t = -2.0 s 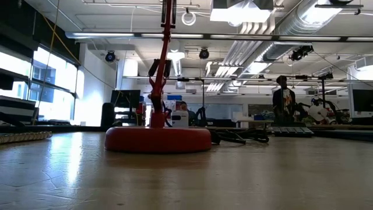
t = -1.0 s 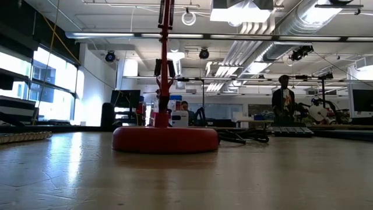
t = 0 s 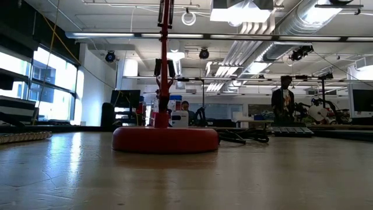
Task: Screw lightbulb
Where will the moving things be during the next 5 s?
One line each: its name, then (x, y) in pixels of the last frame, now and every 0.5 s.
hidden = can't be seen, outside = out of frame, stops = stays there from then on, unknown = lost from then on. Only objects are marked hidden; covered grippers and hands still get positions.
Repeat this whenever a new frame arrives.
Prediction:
red desk lamp: (165, 111) (165, 111) (165, 111) (165, 111) (165, 111) (162, 113) (157, 116) (153, 119) (151, 121) (149, 122) (149, 123)

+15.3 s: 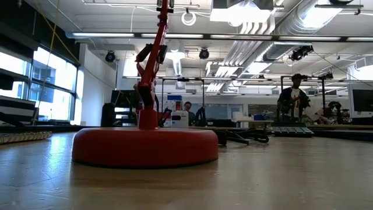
red desk lamp: (147, 124) (144, 127) (140, 130) (141, 129) (142, 128) (138, 130) (138, 130) (134, 130) stops

